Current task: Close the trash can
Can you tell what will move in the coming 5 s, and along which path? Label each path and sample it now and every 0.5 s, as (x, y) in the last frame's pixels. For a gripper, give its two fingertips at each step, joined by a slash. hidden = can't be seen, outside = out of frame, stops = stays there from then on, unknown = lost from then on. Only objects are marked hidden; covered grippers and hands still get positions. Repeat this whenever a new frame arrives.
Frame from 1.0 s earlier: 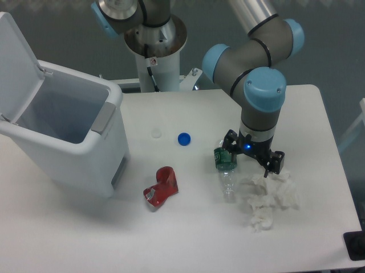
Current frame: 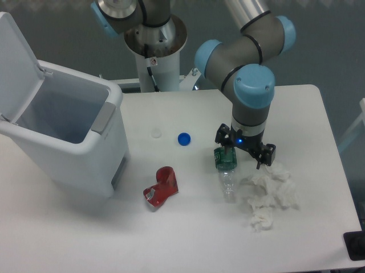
white trash can lid: (10, 67) (10, 67) (10, 67) (10, 67) (10, 67) (10, 67) (11, 67) (11, 68) (14, 70) (24, 75) (32, 81)
gripper: (259, 165)/(230, 151) (230, 154)/(203, 147) (181, 130)/(181, 130) (112, 106)/(112, 106) (22, 62)/(22, 62) outside outside outside outside (28, 47)/(28, 47) (44, 63)/(44, 63)

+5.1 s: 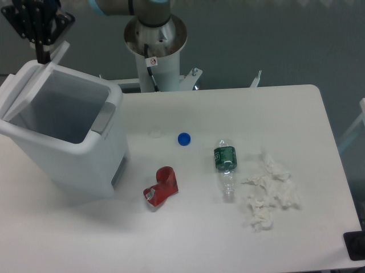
white trash can lid: (34, 82) (41, 87) (46, 92) (49, 95) (52, 99) (54, 102) stops
gripper: (48, 64)/(48, 64) (62, 72)/(62, 72) (67, 84)/(67, 84) (77, 94)/(77, 94) (81, 102)/(81, 102) (83, 107)/(83, 107) (86, 110)/(86, 110) (91, 111)/(91, 111) (90, 114)/(90, 114) (91, 114)/(91, 114) (131, 114)/(92, 111)

